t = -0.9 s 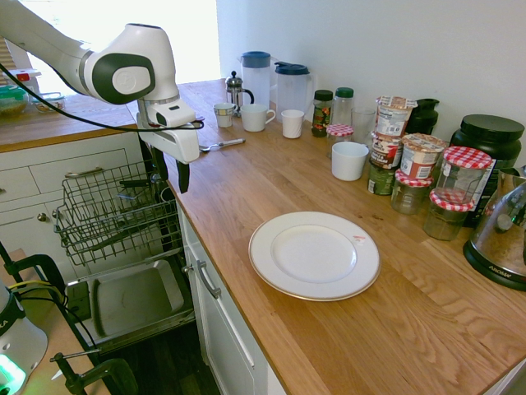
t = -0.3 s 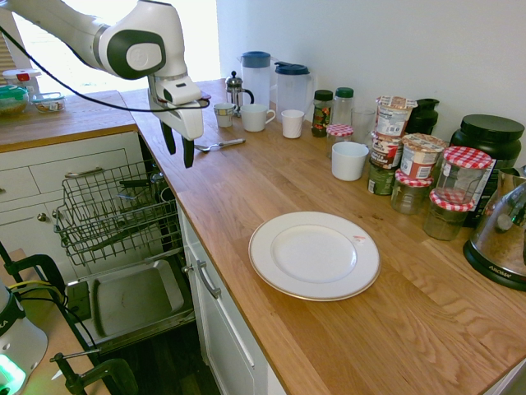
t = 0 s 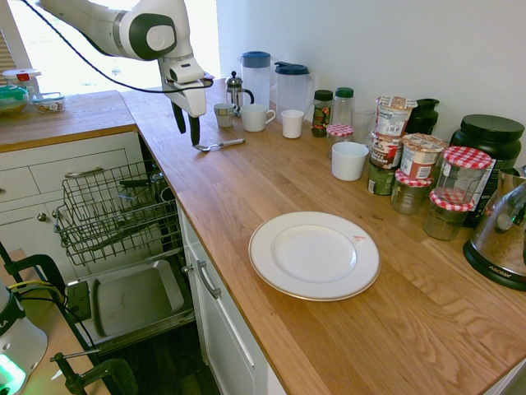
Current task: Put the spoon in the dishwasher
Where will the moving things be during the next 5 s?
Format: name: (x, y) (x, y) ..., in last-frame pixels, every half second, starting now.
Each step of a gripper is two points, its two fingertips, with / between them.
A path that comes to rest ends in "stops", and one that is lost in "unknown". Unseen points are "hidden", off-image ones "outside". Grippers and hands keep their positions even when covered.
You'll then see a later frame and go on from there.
metal spoon: (219, 145) (219, 145) (219, 145) (219, 145) (219, 145) (219, 145) (219, 145) (219, 146) (188, 137) (150, 126) (108, 159)
gripper: (198, 143)/(186, 132) (215, 132)/(206, 124) (224, 141)/(215, 133) (225, 148)/(217, 140) (227, 149)/(218, 141) (224, 148)/(217, 142) (223, 147)/(220, 144) (223, 146)/(222, 145) (202, 123)/(202, 122) (151, 124)/(150, 123) (115, 155)/(114, 154)

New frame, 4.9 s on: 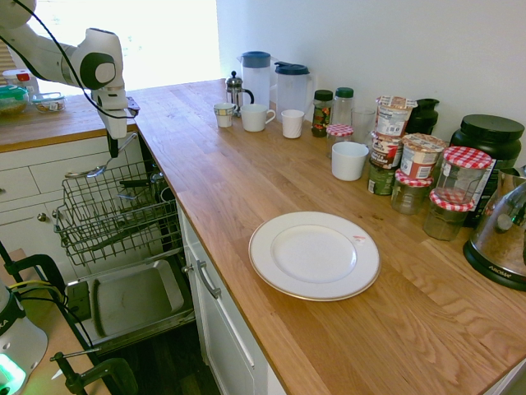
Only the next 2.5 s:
metal spoon: (111, 157) (101, 166) (95, 191) (108, 215) (111, 222) (114, 229)
gripper: (123, 149)/(122, 148) (104, 162)/(104, 161) (99, 189)/(98, 188) (111, 212)/(111, 211) (118, 223)/(118, 223) (117, 224)/(117, 223)

